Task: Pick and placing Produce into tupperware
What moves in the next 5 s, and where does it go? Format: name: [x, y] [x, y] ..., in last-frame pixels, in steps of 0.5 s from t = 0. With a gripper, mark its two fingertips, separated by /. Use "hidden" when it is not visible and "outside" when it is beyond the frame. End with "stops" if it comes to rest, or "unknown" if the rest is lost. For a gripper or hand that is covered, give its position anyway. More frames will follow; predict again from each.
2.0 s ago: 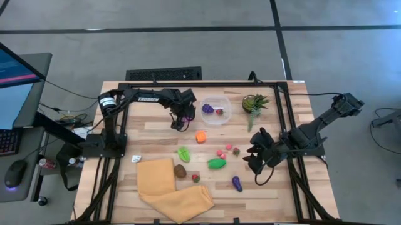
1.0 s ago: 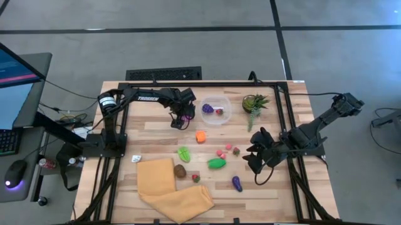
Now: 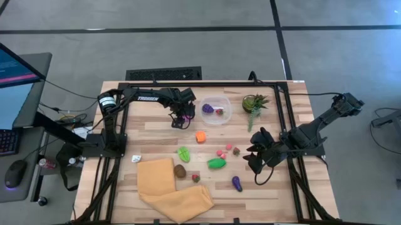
purple toy onion: [186, 117] [192, 114] [198, 111] [205, 108] [212, 107] [213, 109] [214, 112] [214, 113] [212, 113] stops
robot's left gripper: [186, 113]/[184, 121] [189, 113]/[187, 121] [199, 108]/[198, 117] [209, 104]/[208, 113] [214, 103]/[214, 112] [215, 105]/[214, 114] [216, 109]/[216, 117] [215, 108]/[216, 116] [214, 107]/[215, 116] [210, 108]/[211, 117] [210, 108]/[211, 117]

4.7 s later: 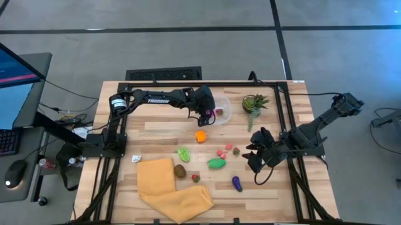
robot's left gripper: [210, 108]/[211, 117] [210, 108]/[211, 117] [210, 106]/[212, 118] [214, 99]/[215, 112] [208, 110]/[207, 122] [204, 114]/[202, 127] [186, 103]/[186, 119] [158, 103]/[164, 116] [155, 110]/[162, 121] stops
robot's right gripper: [242, 156]/[247, 148] [242, 156]/[247, 148] [242, 156]/[247, 148] [243, 156]/[247, 147] [245, 150]/[250, 142] [248, 147]/[252, 138] [243, 156]/[247, 148] [243, 153]/[247, 146] [238, 152]/[243, 147] [236, 146]/[241, 143] [233, 144]/[238, 142]

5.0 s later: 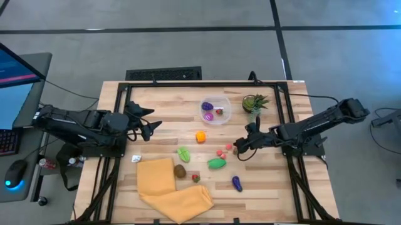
red toy strawberry: [236, 151] hidden hidden hidden hidden hidden hidden hidden [232, 146] [227, 130] [225, 121]
robot's right gripper: [233, 144]/[238, 142] [236, 144]/[242, 143] [234, 150]/[240, 147] [231, 152]/[238, 150] [233, 152]/[238, 150] [232, 153]/[239, 150] [233, 152]/[238, 150] [233, 153]/[238, 150] [232, 150]/[236, 148] [224, 133]/[227, 130] [224, 113]/[227, 110]

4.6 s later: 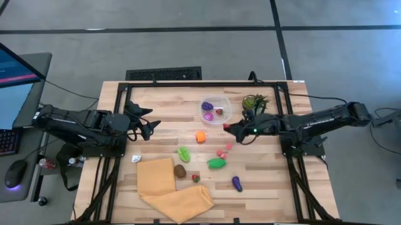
red toy strawberry: [226, 126] [224, 119] [222, 112] [220, 106] stops
robot's left gripper: [153, 110]/[161, 121] [153, 109]/[161, 120] [153, 109]/[161, 119] [152, 108]/[160, 118] [153, 109]/[162, 119] [157, 111]/[166, 122] [156, 110]/[165, 121] [156, 112]/[165, 122] [161, 126]/[165, 139] [172, 150]/[170, 165] [181, 162]/[175, 176]
robot's right gripper: [224, 128]/[226, 126] [223, 110]/[227, 108] [219, 103]/[224, 102] [218, 106]/[223, 105] [219, 106]/[224, 104] [217, 109]/[222, 107] [226, 130]/[230, 125] [234, 143]/[237, 137] [236, 149]/[240, 143] [239, 153]/[242, 148] [246, 159]/[249, 154]

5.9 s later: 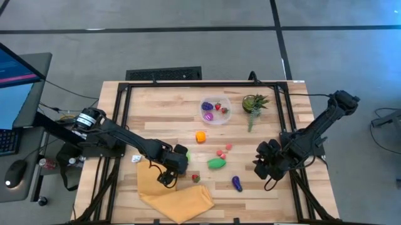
brown toy kiwi: [180, 171] [180, 171] [180, 171] [180, 171] hidden hidden hidden hidden [214, 96] [217, 109] [217, 109]
robot's left gripper: [184, 164]/[176, 177] [185, 166]/[177, 178] [184, 166]/[177, 178] [183, 167]/[178, 176] [186, 164]/[182, 173] [197, 151]/[193, 161] [207, 126]/[205, 137] [210, 103]/[211, 113] [213, 91]/[214, 100] [216, 105]/[218, 113] [215, 104]/[217, 113]
robot's right gripper: [253, 162]/[256, 157] [252, 161]/[255, 156] [253, 162]/[256, 156] [253, 161]/[256, 156] [253, 161]/[256, 156] [253, 160]/[256, 155] [252, 159]/[255, 154] [251, 157]/[254, 152] [249, 152]/[252, 148] stops

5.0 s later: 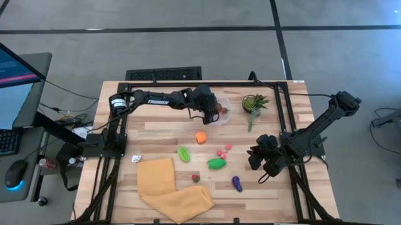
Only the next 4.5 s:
brown toy kiwi: [217, 109] [220, 112] [223, 115] stops
robot's left gripper: [215, 104]/[217, 113] [215, 103]/[217, 114] [214, 103]/[216, 114] [194, 113]/[193, 124] [190, 125]/[188, 136] [180, 122]/[179, 136] [159, 115]/[163, 131] [153, 117]/[158, 133] stops
robot's right gripper: [247, 151]/[250, 148] [247, 152]/[250, 148] [247, 152]/[250, 148] [248, 148]/[251, 144] [239, 151]/[240, 146] [236, 149]/[239, 143] [231, 153]/[234, 145] [228, 150]/[231, 143] stops

